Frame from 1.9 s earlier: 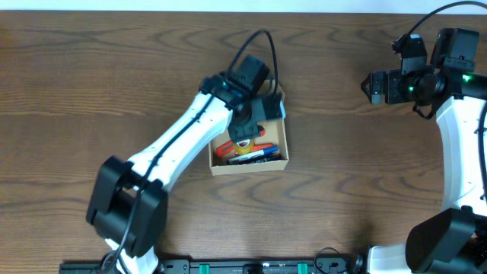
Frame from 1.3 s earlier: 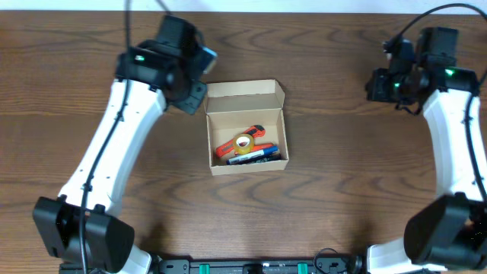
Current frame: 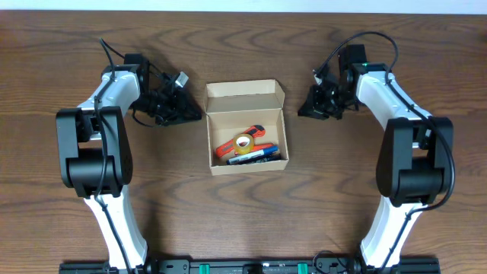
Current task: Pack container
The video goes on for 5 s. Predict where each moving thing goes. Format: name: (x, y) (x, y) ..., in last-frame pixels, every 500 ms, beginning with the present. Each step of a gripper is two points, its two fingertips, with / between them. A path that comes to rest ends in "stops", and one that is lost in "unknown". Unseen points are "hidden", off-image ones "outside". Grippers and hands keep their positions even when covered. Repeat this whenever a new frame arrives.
cardboard box with hinged lid: (247, 128) (247, 128) (247, 128) (247, 128) (247, 126) (247, 126) (247, 126) (245, 117) (242, 114) (244, 119) (251, 125)
yellow tape roll: (243, 144) (243, 144) (243, 144) (243, 144) (243, 144) (243, 144) (243, 144) (243, 144) (243, 146) (244, 150) (251, 154)
robot's left gripper: (199, 117)/(199, 117) (200, 108)/(200, 108) (199, 100)/(200, 100) (202, 102)/(203, 102) (204, 100)/(204, 100) (204, 101)/(204, 101) (208, 110)/(209, 110) (213, 105)/(214, 104) (217, 117)/(217, 117) (212, 112)/(212, 112) (212, 110)/(212, 110)
robot's right gripper: (300, 113)/(300, 113) (289, 113)/(289, 113) (284, 105)/(284, 105) (279, 103)/(279, 103) (278, 100)/(278, 100) (278, 100)/(278, 100) (278, 100)/(278, 100) (273, 95)/(273, 95) stops

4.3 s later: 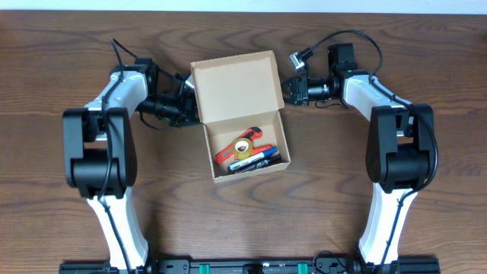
cardboard box with hinged lid: (241, 116) (248, 123) (254, 133) (256, 145) (258, 152) stops
yellow tape roll: (242, 148) (248, 152) (252, 155) hidden hidden hidden hidden hidden hidden hidden hidden
robot's left gripper: (214, 118)/(214, 118) (212, 110)/(212, 110) (218, 109)/(218, 109) (228, 122)/(229, 122) (221, 144)/(228, 149) (180, 107)/(210, 122) (135, 104)/(175, 110) (127, 160)/(167, 159) (116, 166)/(157, 160) stops
robot's right gripper: (269, 94)/(269, 94) (269, 94)/(269, 94) (269, 94)/(269, 94) (270, 94)/(270, 94) (281, 91)/(281, 91) (303, 89)/(308, 89) (324, 64)/(329, 63) (273, 114)/(273, 114) (267, 163)/(267, 163) (271, 171)/(271, 171) (266, 164)/(269, 163)

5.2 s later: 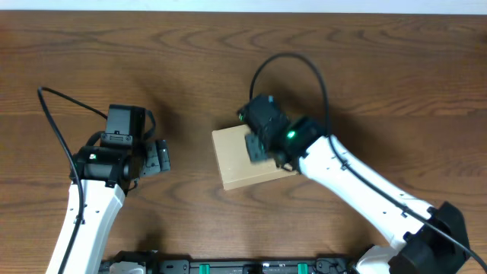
robot's left gripper: (119, 159)/(159, 153) (97, 119)/(138, 111) (106, 139)/(147, 131) (112, 164)/(153, 157) (105, 168)/(146, 159) stops
robot's right gripper: (254, 141)/(271, 137) (354, 59)/(393, 71) (384, 93)/(422, 110) (361, 159)/(400, 172) (360, 164)/(399, 177) (360, 164)/(399, 177) (349, 168)/(389, 177) (329, 168)/(370, 156) (325, 166)/(364, 153) (332, 163)/(372, 154) (340, 160)/(381, 156)

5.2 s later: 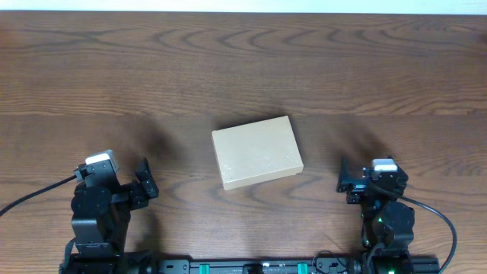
robot's left gripper: (104, 169)/(145, 159) (104, 169)/(145, 159) (104, 169)/(145, 159) (106, 174)/(146, 165) (108, 155)/(151, 153) (126, 154)/(166, 159) (133, 152)/(173, 161) (136, 152)/(175, 161) (122, 155)/(162, 158) (118, 156)/(159, 157) (118, 156)/(159, 157)

